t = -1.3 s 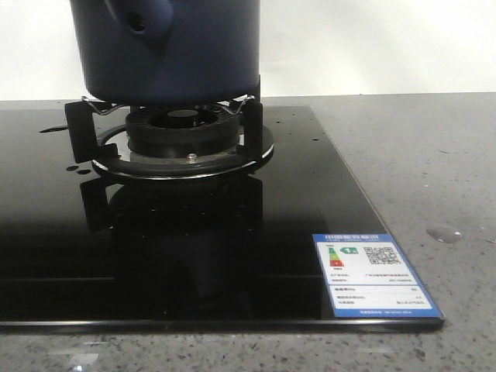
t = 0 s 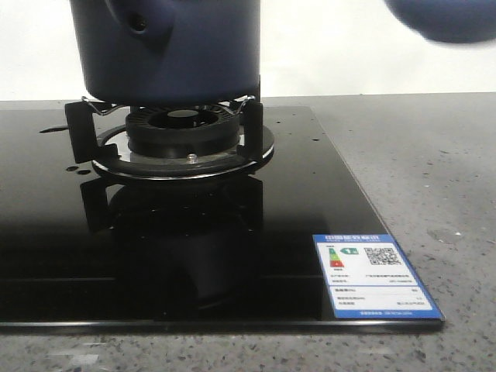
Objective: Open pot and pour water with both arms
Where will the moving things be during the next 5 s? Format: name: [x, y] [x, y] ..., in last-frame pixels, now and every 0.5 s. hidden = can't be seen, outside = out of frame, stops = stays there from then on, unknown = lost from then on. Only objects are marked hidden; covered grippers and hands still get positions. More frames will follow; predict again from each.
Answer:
light blue bowl: [448, 14] [464, 78] [467, 114] [472, 124] stops

